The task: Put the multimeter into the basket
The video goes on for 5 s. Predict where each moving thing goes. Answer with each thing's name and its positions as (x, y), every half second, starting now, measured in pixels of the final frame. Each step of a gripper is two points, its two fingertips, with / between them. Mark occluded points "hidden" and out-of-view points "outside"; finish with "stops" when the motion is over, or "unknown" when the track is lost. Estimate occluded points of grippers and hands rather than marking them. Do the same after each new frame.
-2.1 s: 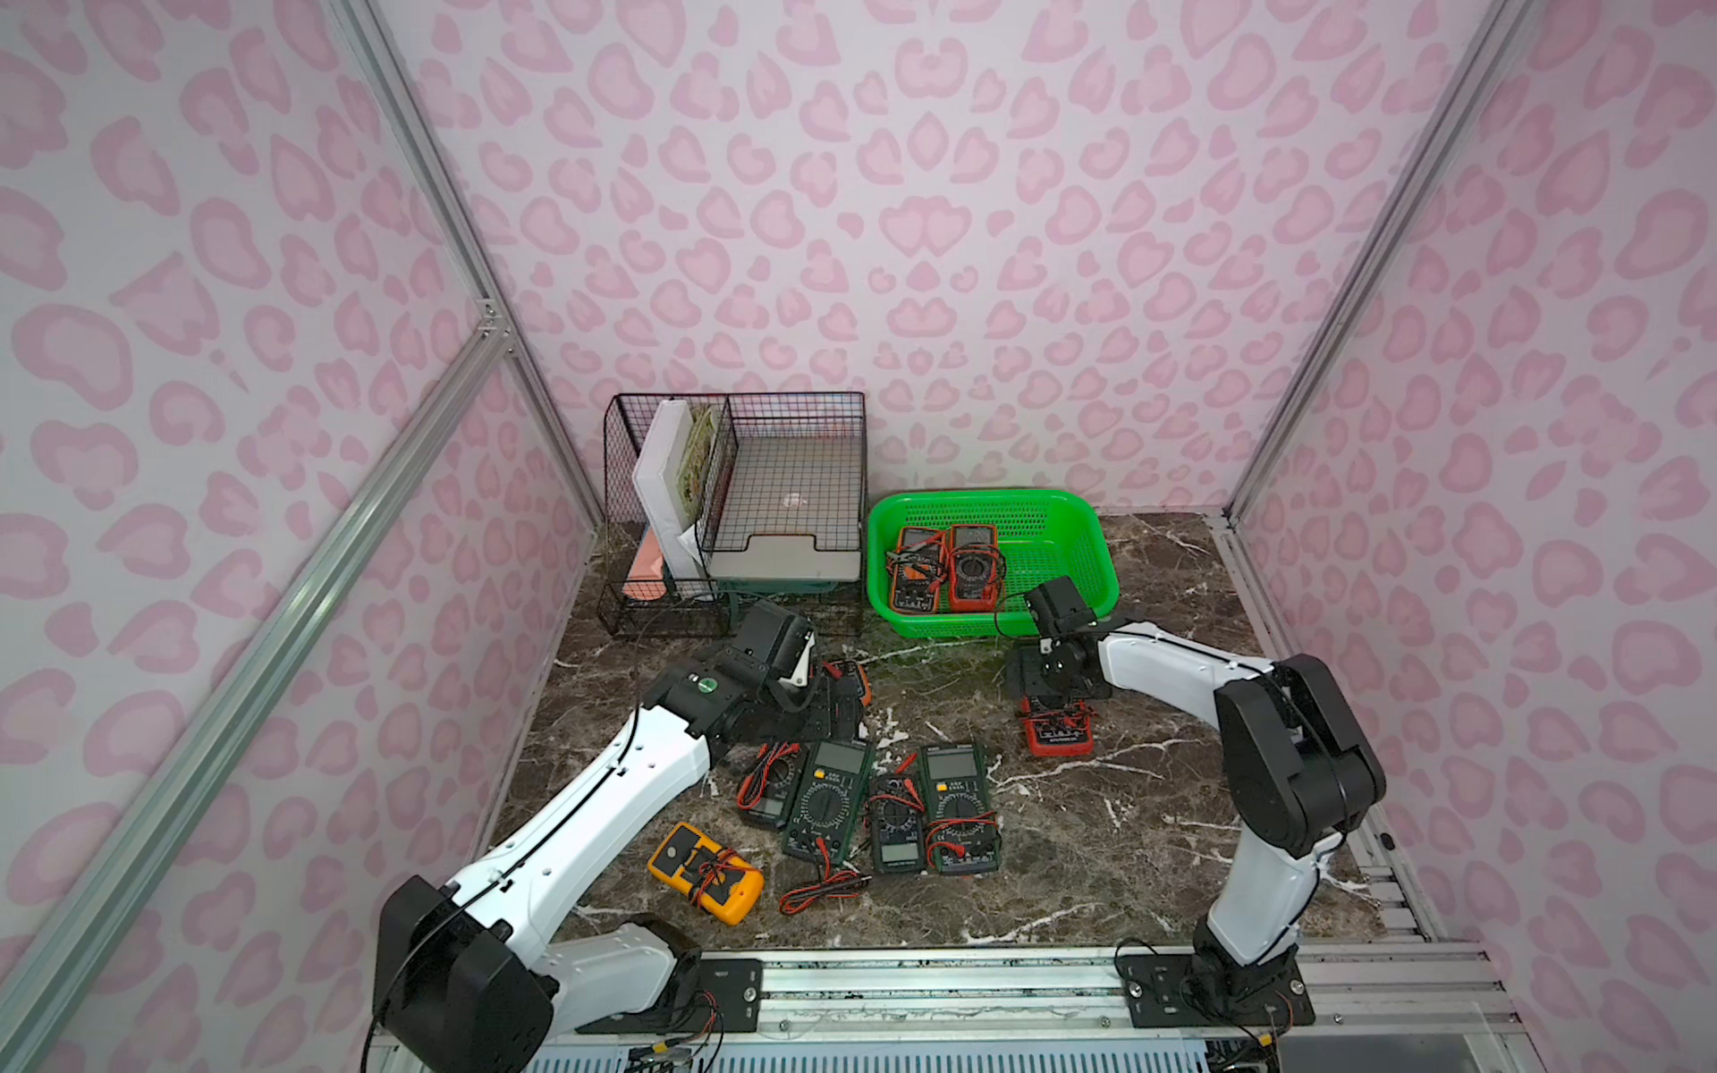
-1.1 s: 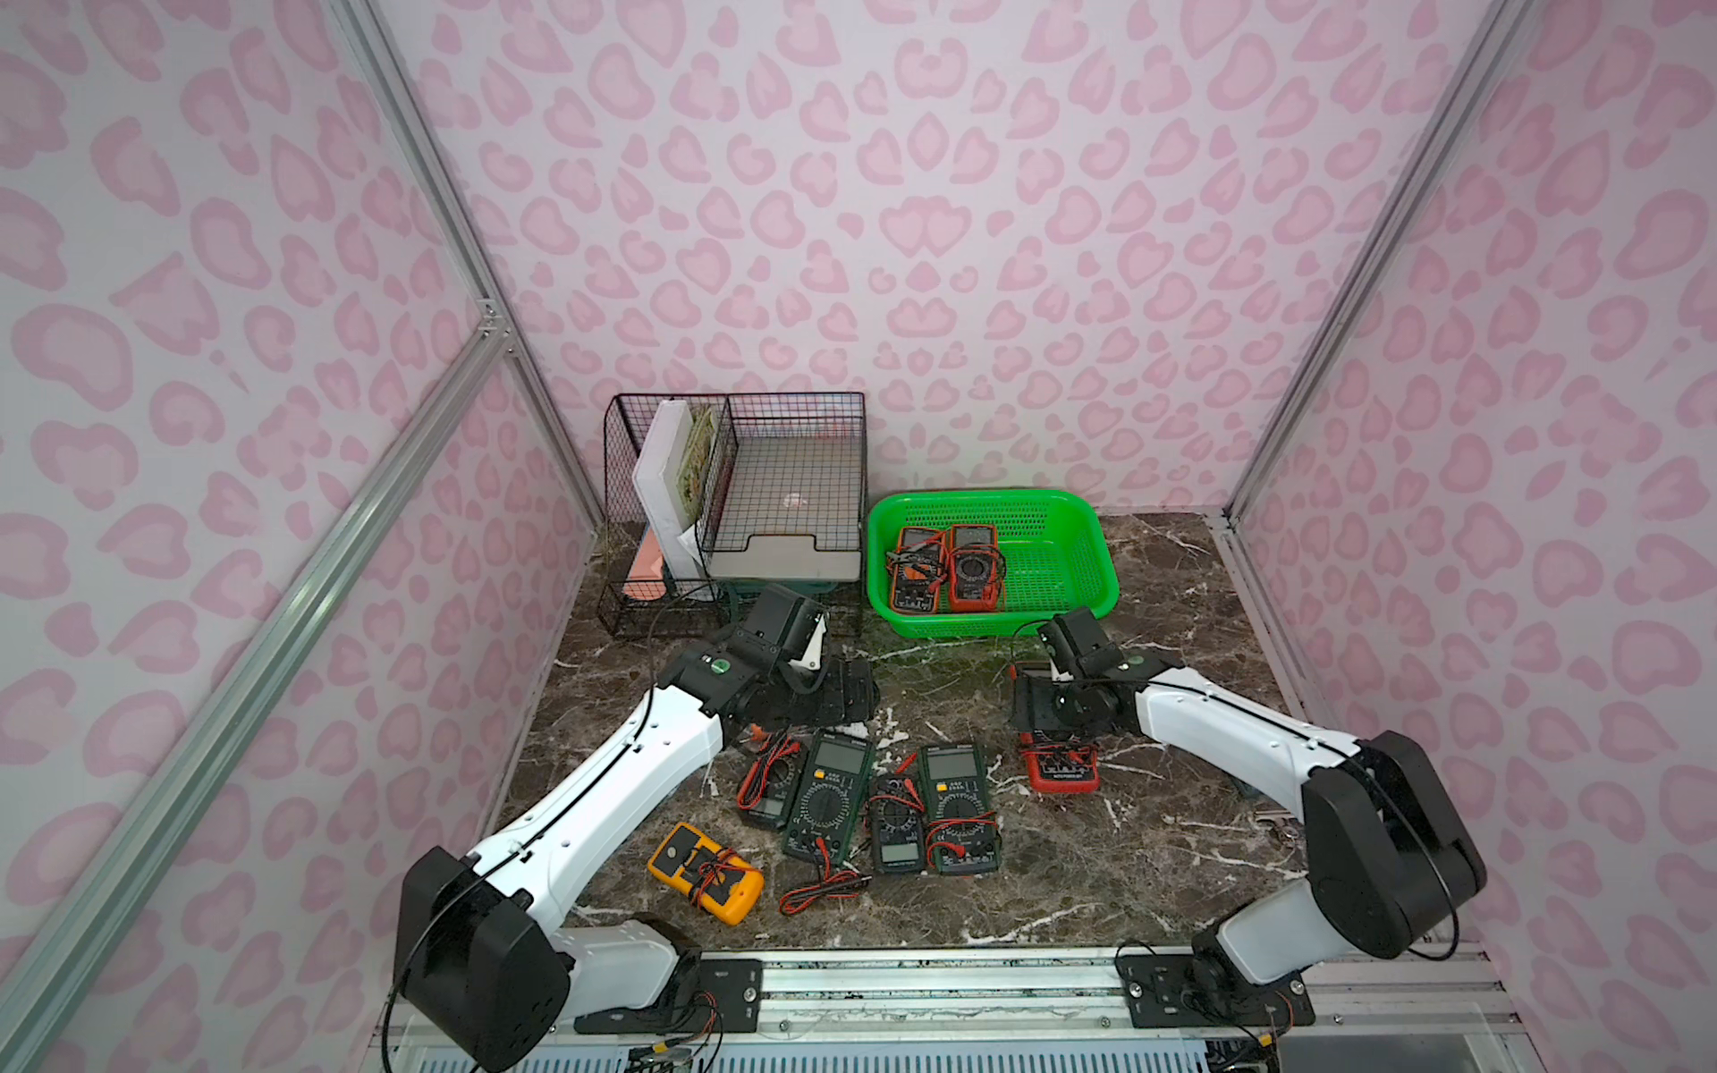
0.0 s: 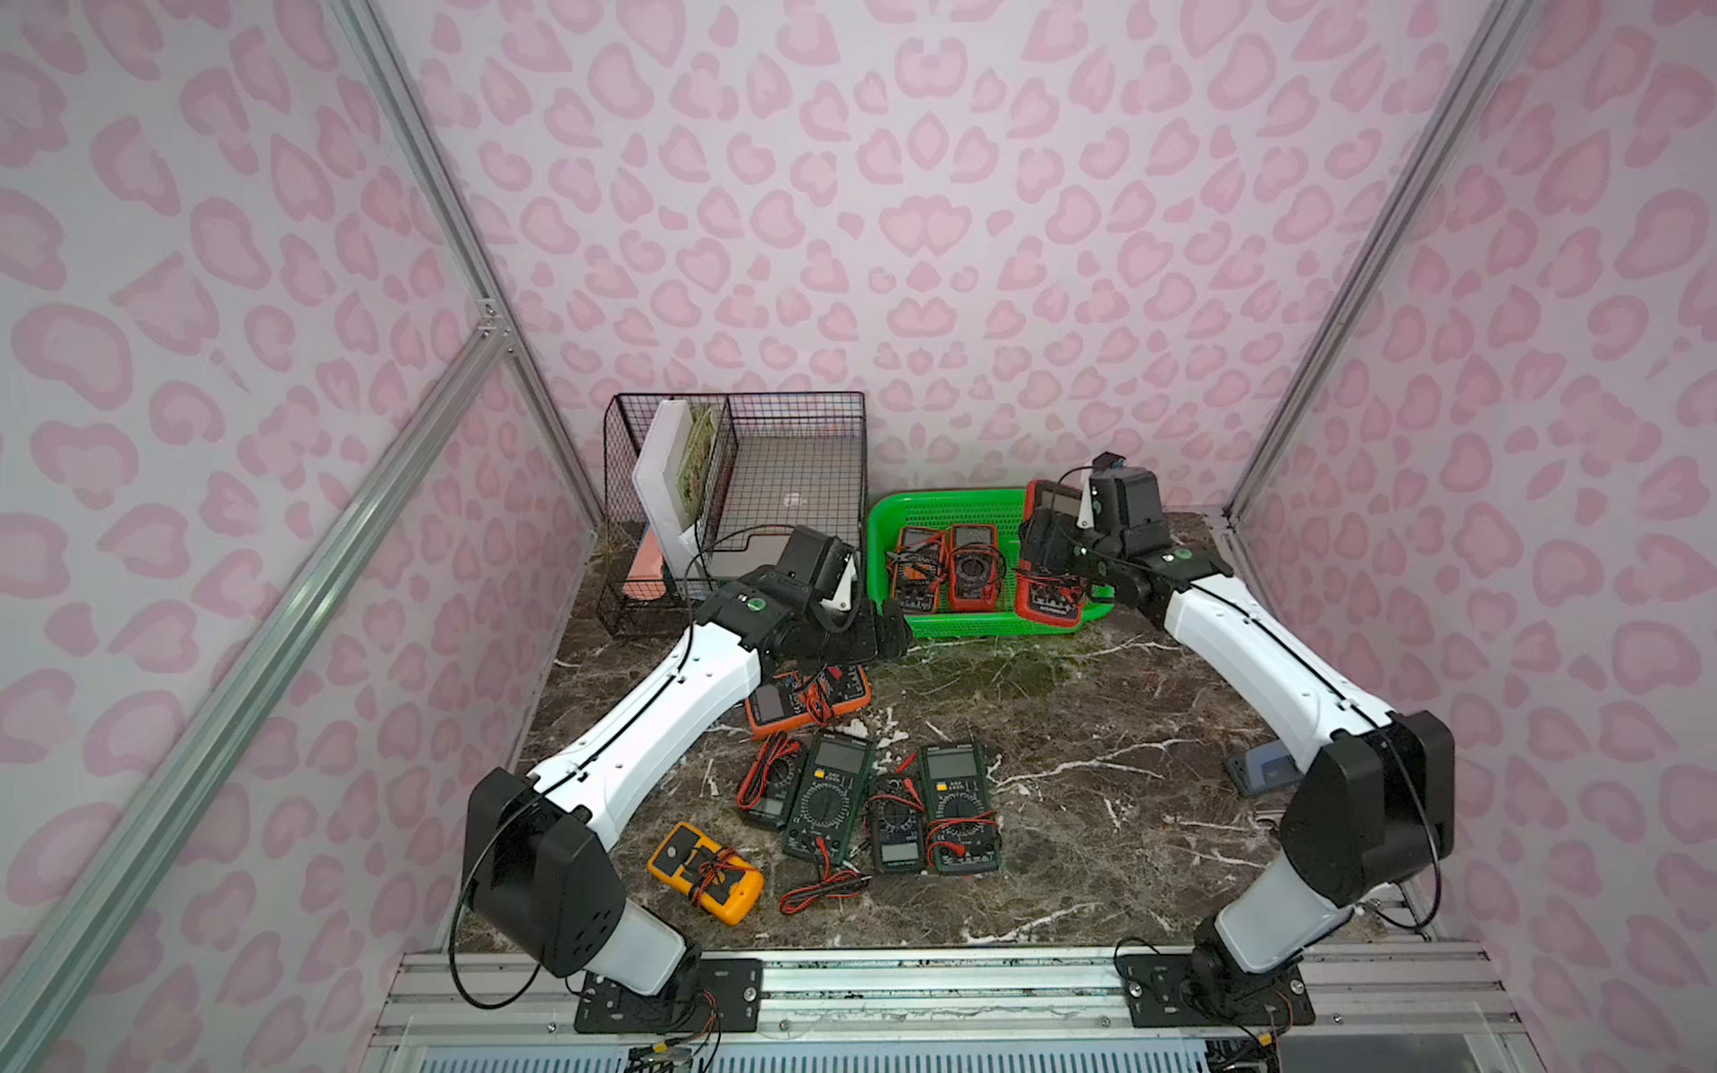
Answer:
red multimeter: (1052, 555) (1041, 520) (1044, 543) (1040, 567) stops
robot's left gripper: (846, 651)/(910, 637) (846, 658)/(911, 643) (844, 664)/(909, 649) (847, 667)/(911, 651) (846, 669)/(910, 653) (825, 691)/(891, 678) (808, 715)/(875, 704) (790, 743)/(857, 722) (787, 744)/(854, 722) (795, 744)/(861, 723) (805, 738)/(870, 717)
robot's right gripper: (1023, 530)/(1080, 546) (1016, 500)/(1071, 511) (1014, 519)/(1066, 524) (1014, 542)/(1071, 548) (1013, 515)/(1071, 524) (989, 572)/(1052, 576) (954, 692)/(1020, 687) (955, 771)/(1021, 758) (929, 808)/(994, 789) (925, 814)/(990, 795) (948, 806)/(1015, 793)

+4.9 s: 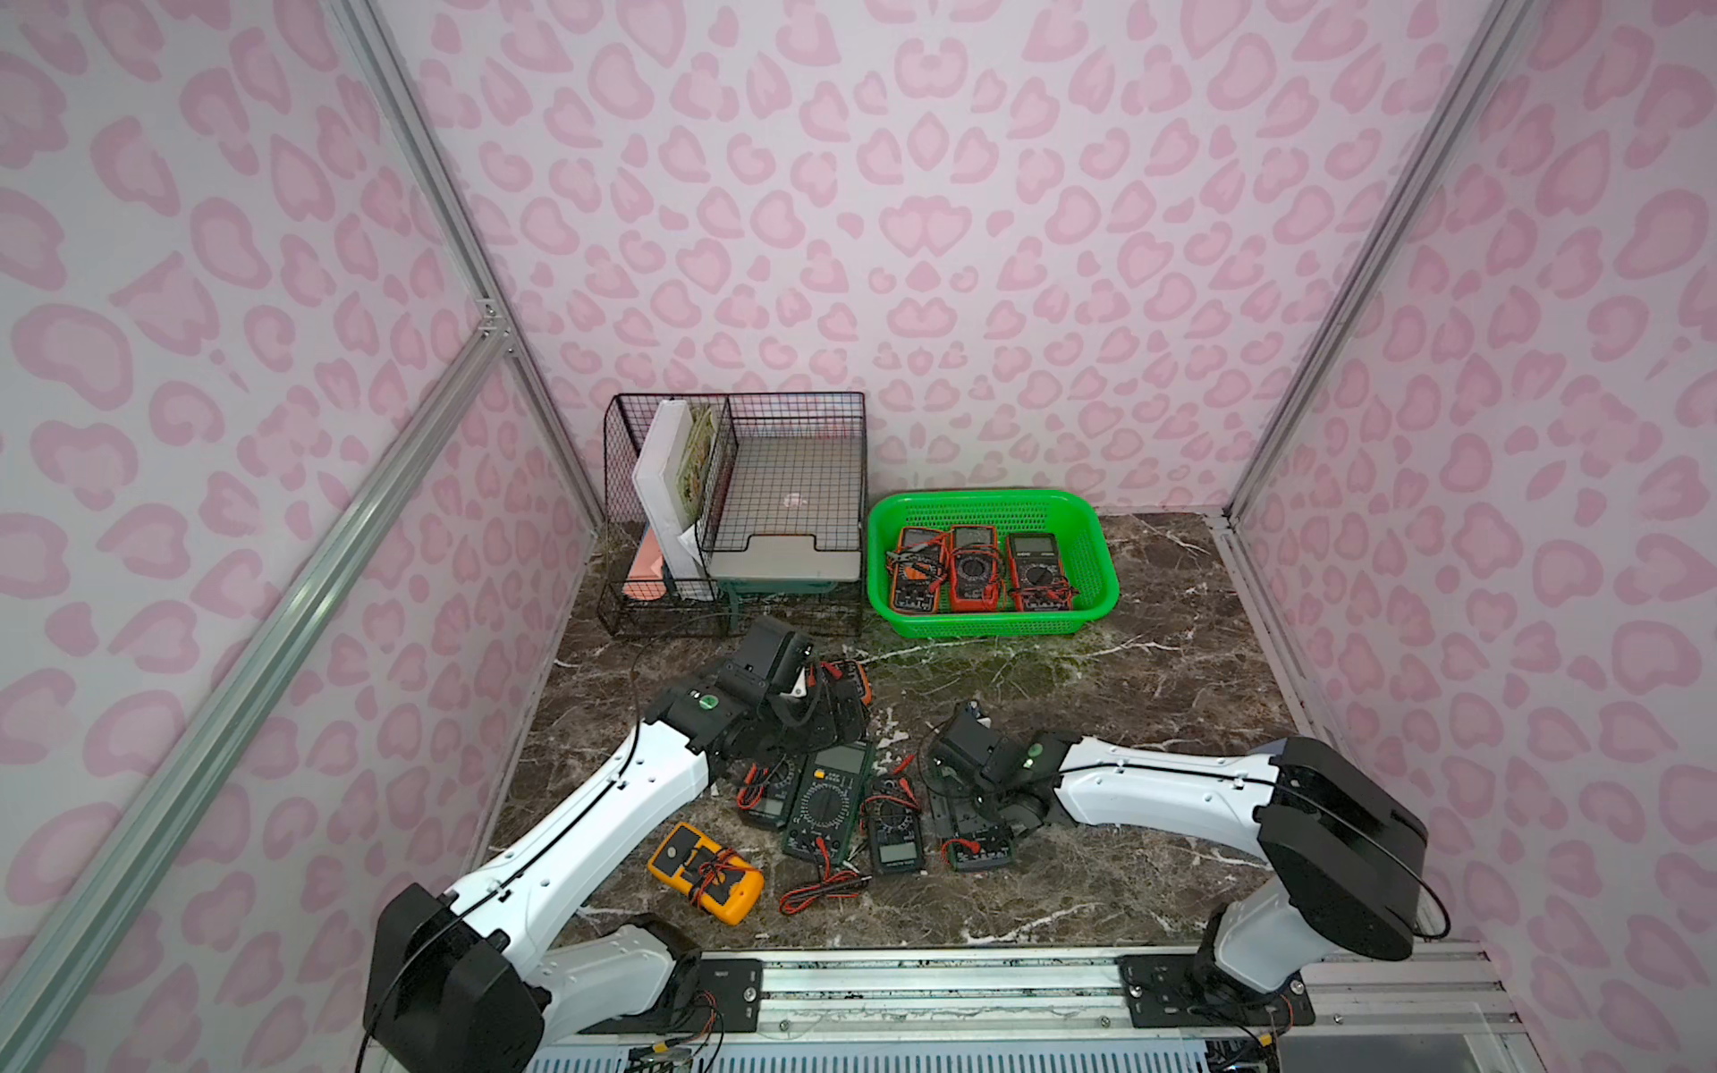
dark green multimeter: (969, 807) (993, 801) (993, 799) (997, 740) (1002, 681) (1021, 605) (1056, 552) (1065, 516) (1048, 525) (1041, 556) (1048, 576)
robot's left gripper: (803, 739)/(869, 718) (810, 735)/(875, 715) (817, 723)/(882, 704) (830, 707)/(895, 690) (846, 676)/(910, 660) (863, 659)/(925, 643) stops
robot's right gripper: (938, 809)/(1004, 793) (963, 808)/(1029, 798) (961, 800)/(1019, 791) (958, 764)/(1019, 759) (966, 695)/(1028, 699) (988, 599)/(1048, 606) (1029, 544)/(1087, 553) (1039, 511)/(1095, 519) (1022, 518)/(1075, 519) (1019, 557)/(1070, 556) (1025, 581)/(1085, 580)

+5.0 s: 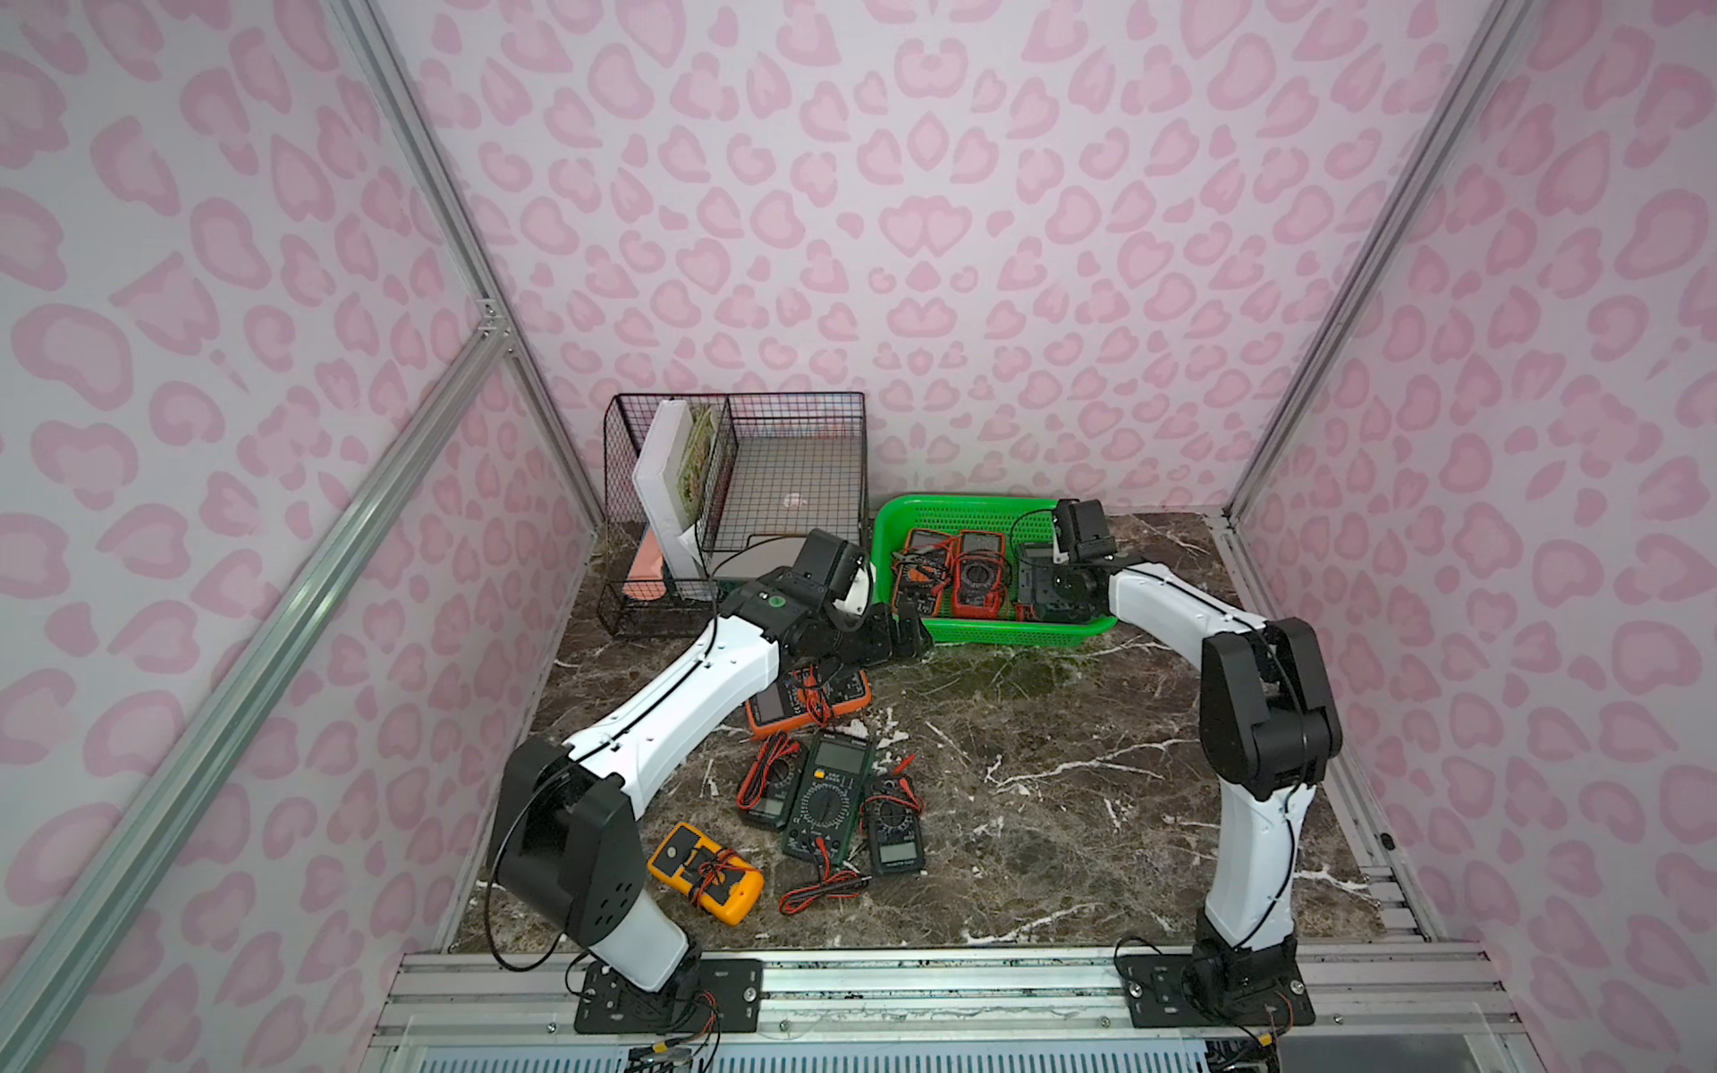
small black multimeter: (896, 826) (896, 826) (896, 826) (896, 826) (896, 826) (897, 826) (908, 827) (931, 834) stops
robot's left gripper: (870, 661)/(930, 643) (866, 661)/(927, 644) (845, 685)/(908, 669) (805, 726)/(873, 713) (771, 773)/(842, 762) (776, 799)/(849, 796) (814, 799)/(885, 804) (836, 782)/(908, 790) (790, 805)/(863, 813) (781, 822)/(852, 822) (788, 823)/(859, 822)
robot's right gripper: (1025, 580)/(1086, 580) (1031, 561)/(1092, 563) (1024, 577)/(1088, 581) (983, 651)/(1048, 651) (970, 708)/(1036, 704) (978, 729)/(1045, 724) (989, 733)/(1056, 729) stops

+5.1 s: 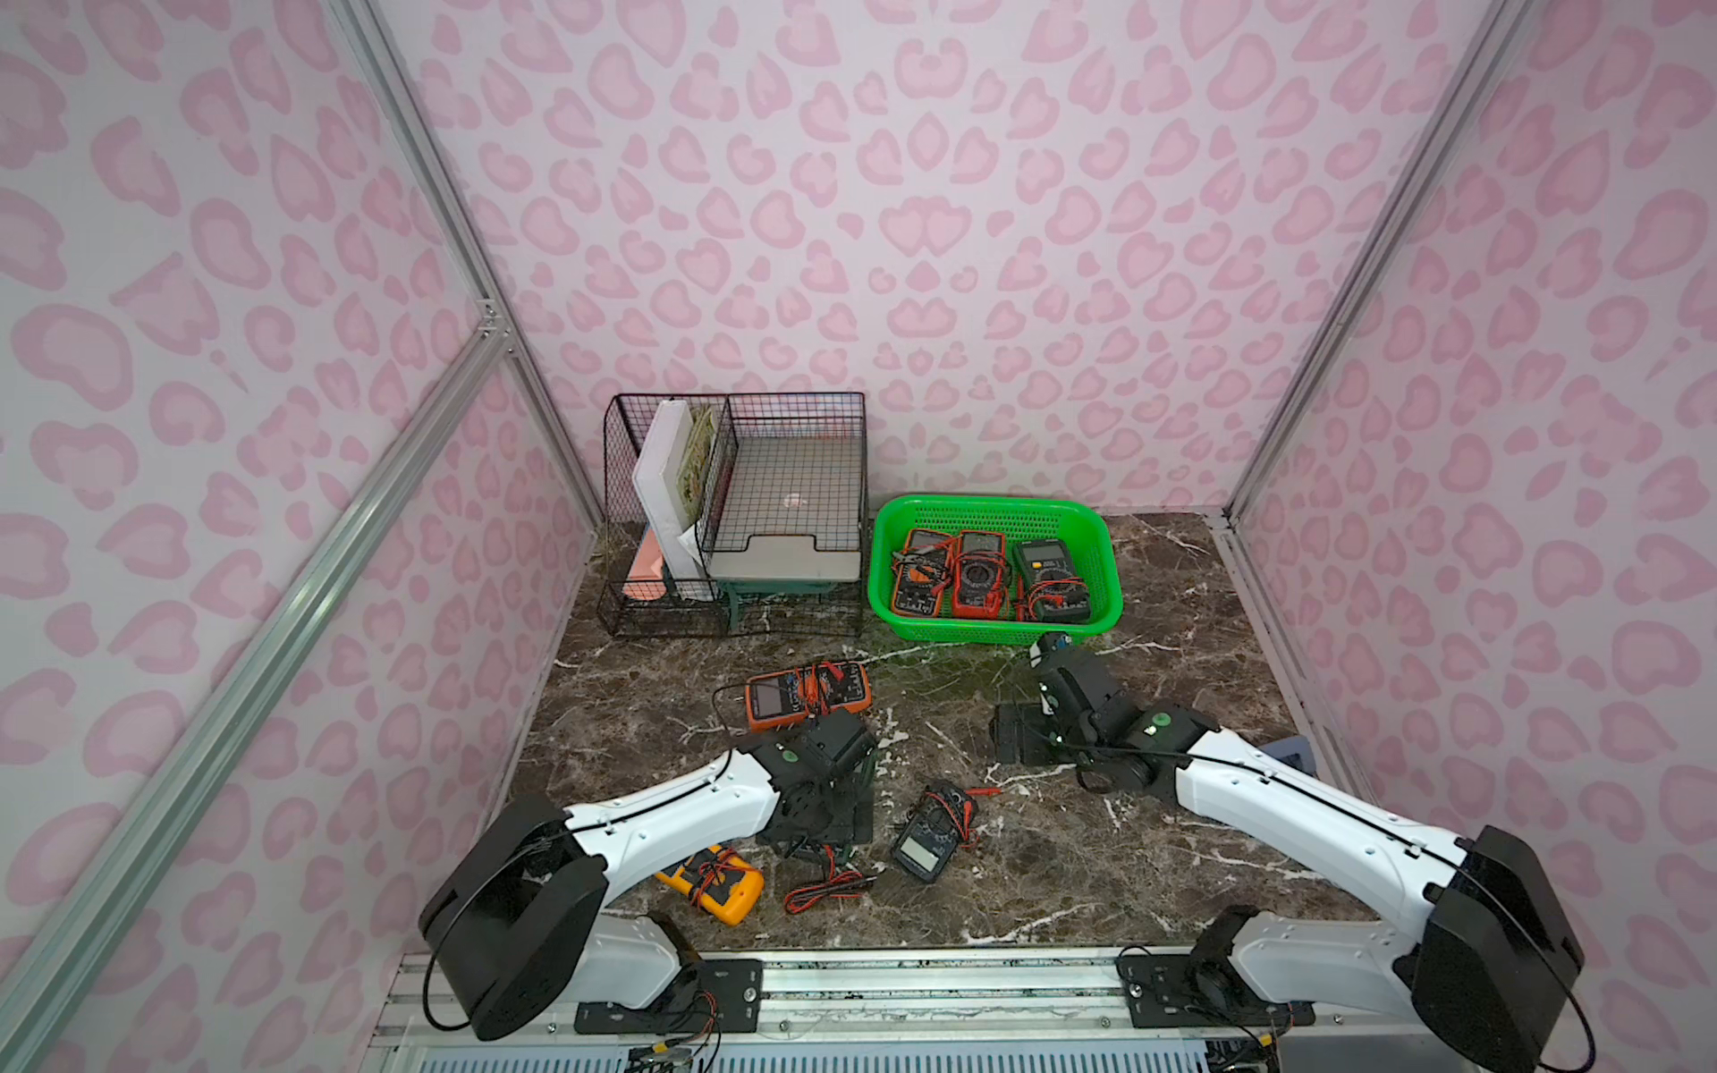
dark green multimeter: (829, 797) (846, 794) (849, 794) (851, 794) (855, 792) (861, 763) (889, 705) (934, 638) (973, 593) (986, 549) (987, 513)
robot's left gripper: (791, 827)/(861, 826) (816, 806)/(886, 805) (803, 810)/(873, 812) (812, 811)/(880, 817) (825, 810)/(882, 813) (817, 782)/(879, 787) (834, 730)/(896, 742) (899, 662)/(961, 670) (937, 621)/(996, 631) (951, 561)/(1007, 567) (960, 525)/(1013, 527)
robot's right gripper: (992, 728)/(1059, 725) (991, 725)/(1058, 722) (993, 722)/(1060, 719) (995, 721)/(1062, 718) (994, 715)/(1061, 713) (980, 687)/(1045, 691) (997, 630)/(1058, 647) (1035, 606)/(1093, 626) (1050, 632)/(1109, 649) (1061, 627)/(1120, 643) (1064, 644)/(1125, 662)

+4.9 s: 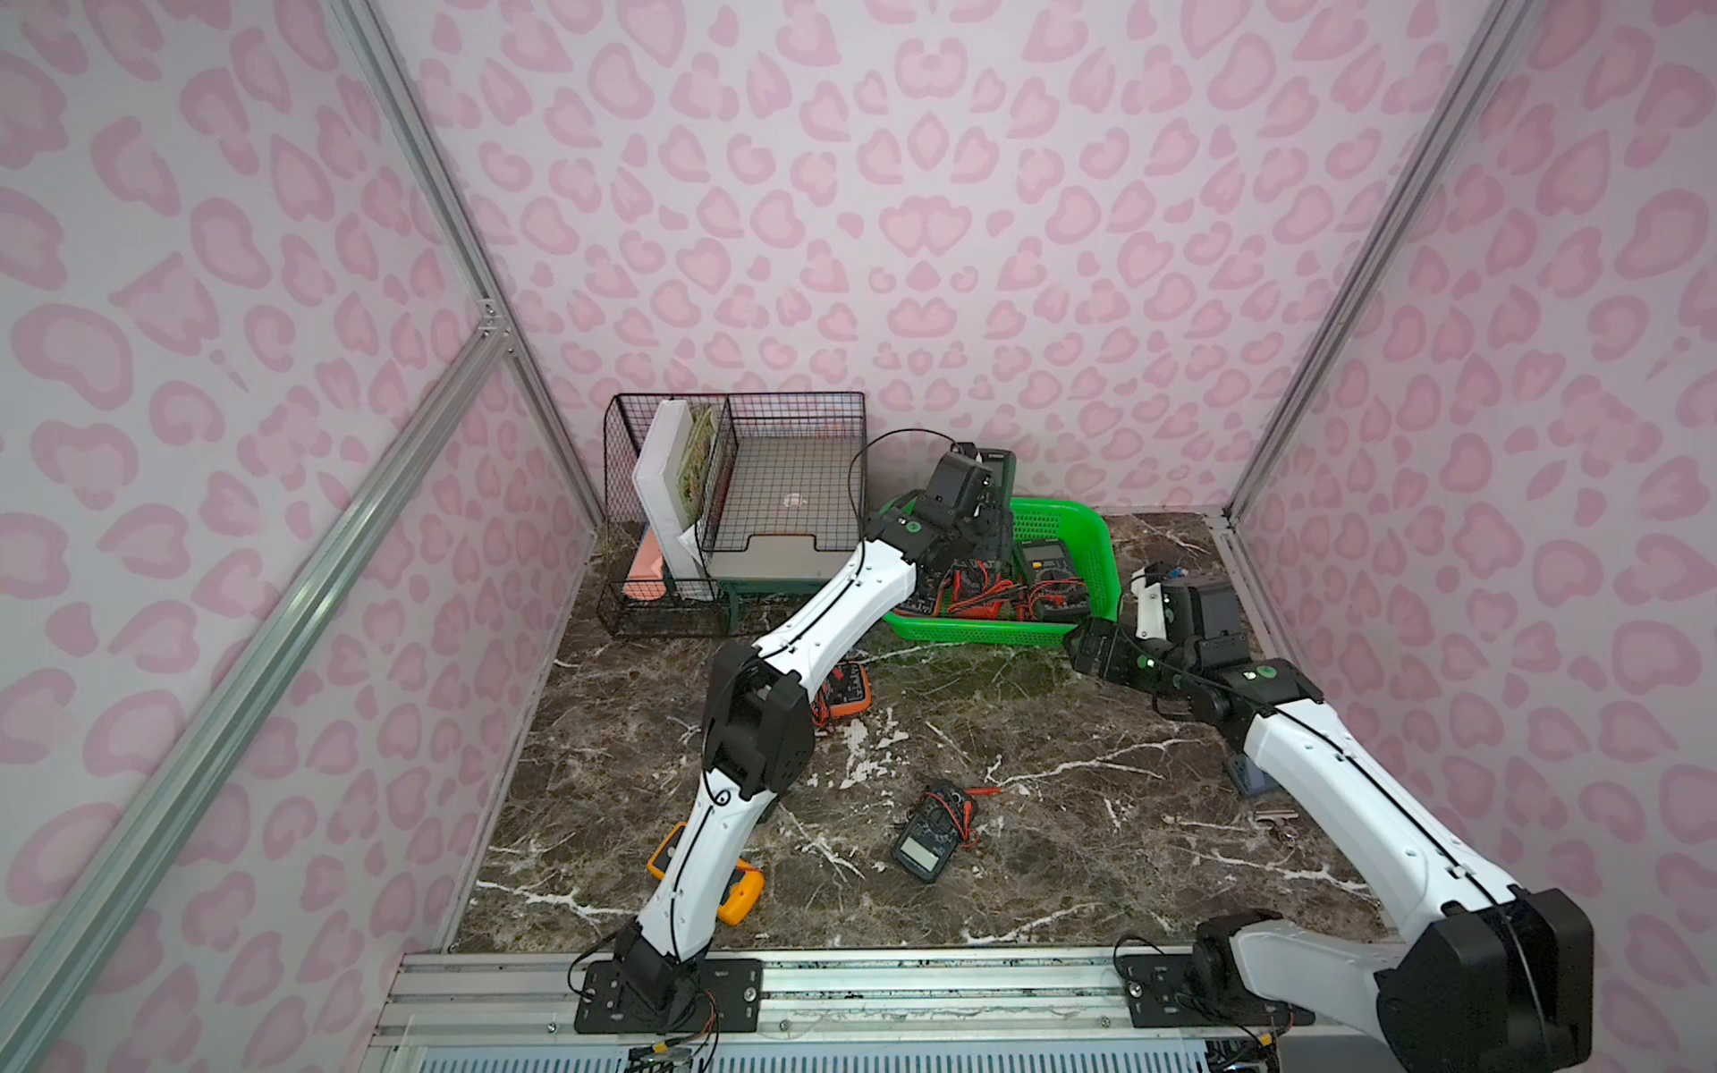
dark green multimeter: (985, 510) (995, 526) (993, 550) stops
robot's left gripper: (956, 526)/(1010, 529) (970, 543)/(1020, 542) (968, 570)/(1018, 568) (972, 574)/(1030, 570) (975, 548)/(1038, 545) (905, 625)/(975, 618) (832, 679)/(901, 657) (794, 708)/(856, 675) (805, 684)/(870, 673) (818, 673)/(880, 672) (843, 687)/(904, 687)
robot's right gripper: (1065, 640)/(1125, 658) (1066, 647)/(1128, 665) (1065, 655)/(1125, 673) (1065, 650)/(1125, 670) (1068, 646)/(1128, 666) (1066, 657)/(1124, 675) (1058, 668)/(1114, 685) stops

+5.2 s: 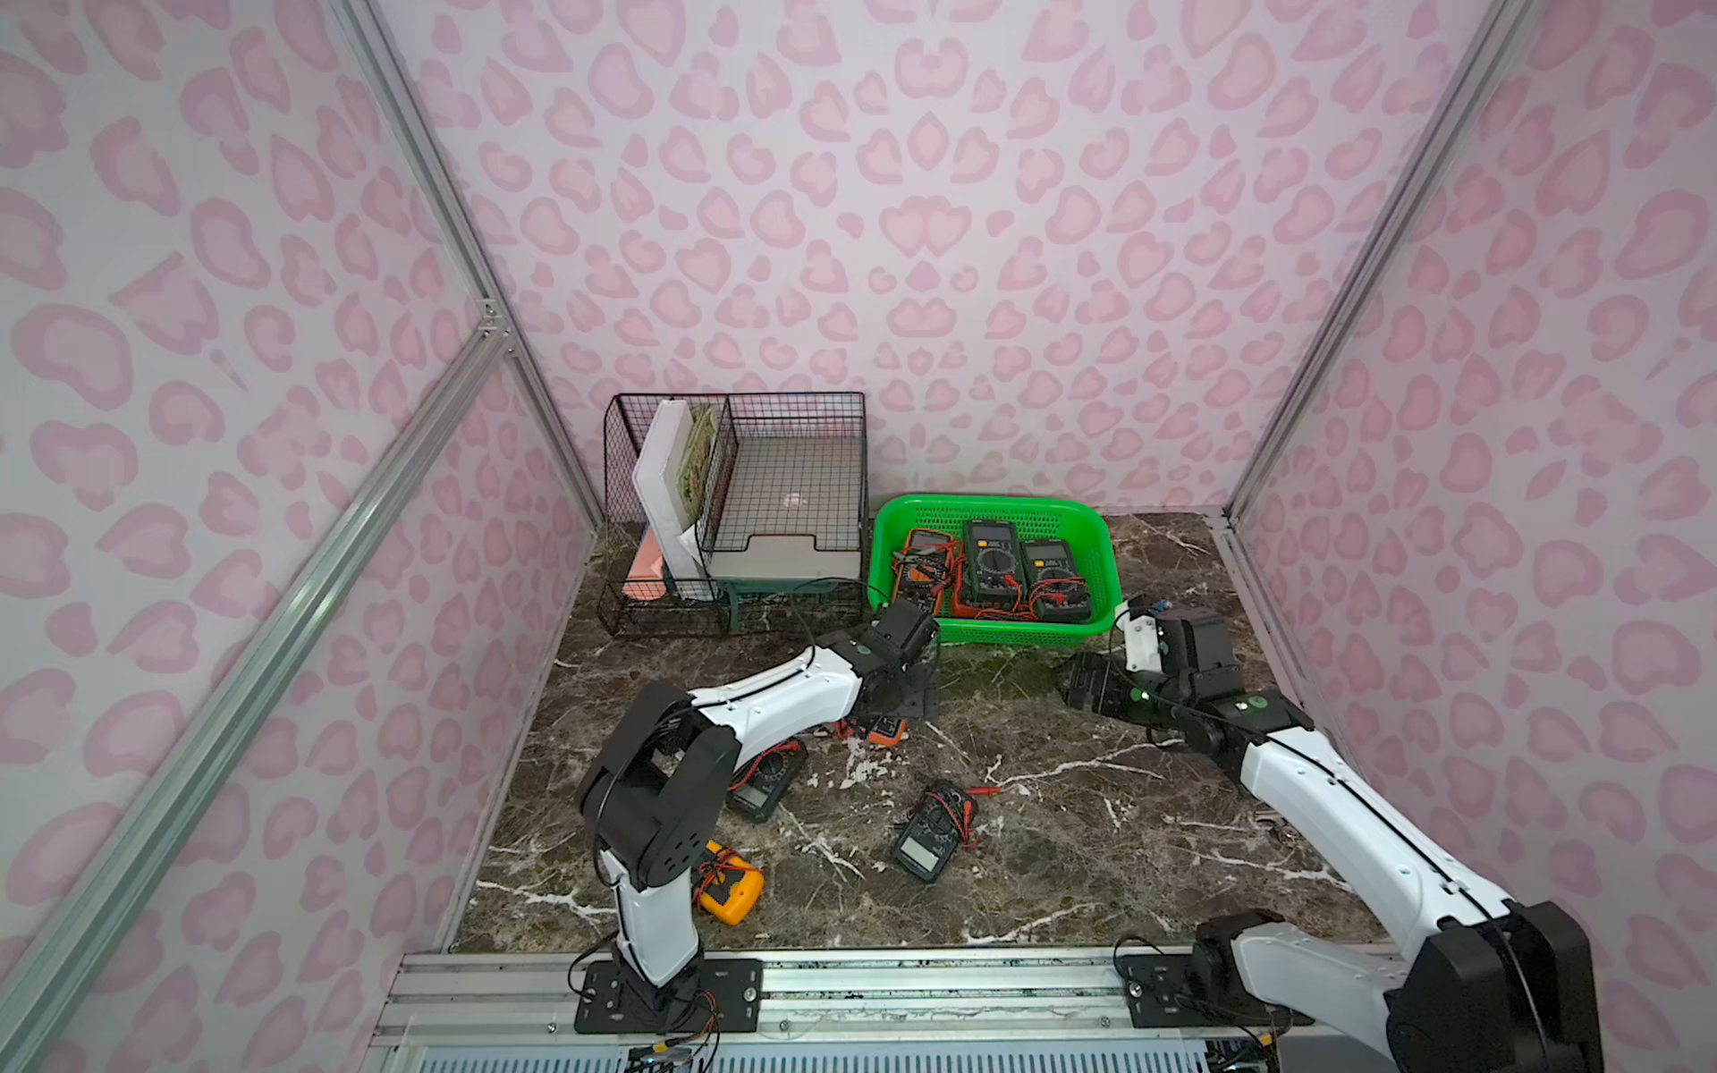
orange multimeter: (845, 714) (893, 738) (888, 738) (885, 732) (885, 732) (887, 734) (888, 735) (891, 738) (899, 724) (919, 670) (942, 630)
robot's left gripper: (868, 699)/(929, 701) (891, 712)/(960, 714) (848, 698)/(921, 688) (757, 718)/(829, 690) (716, 730)/(786, 696) (714, 740)/(781, 705) (722, 739)/(785, 703) (730, 735)/(792, 698) (730, 726)/(792, 688) (731, 712)/(792, 674) (743, 689)/(803, 652)
robot's right gripper: (1050, 675)/(1106, 690) (1050, 681)/(1105, 695) (976, 712)/(1030, 700) (926, 752)/(977, 720) (890, 744)/(938, 704) (868, 745)/(913, 701) (864, 757)/(906, 713) (867, 757)/(901, 720) (869, 744)/(909, 704) (876, 698)/(922, 662) (920, 597)/(976, 584)

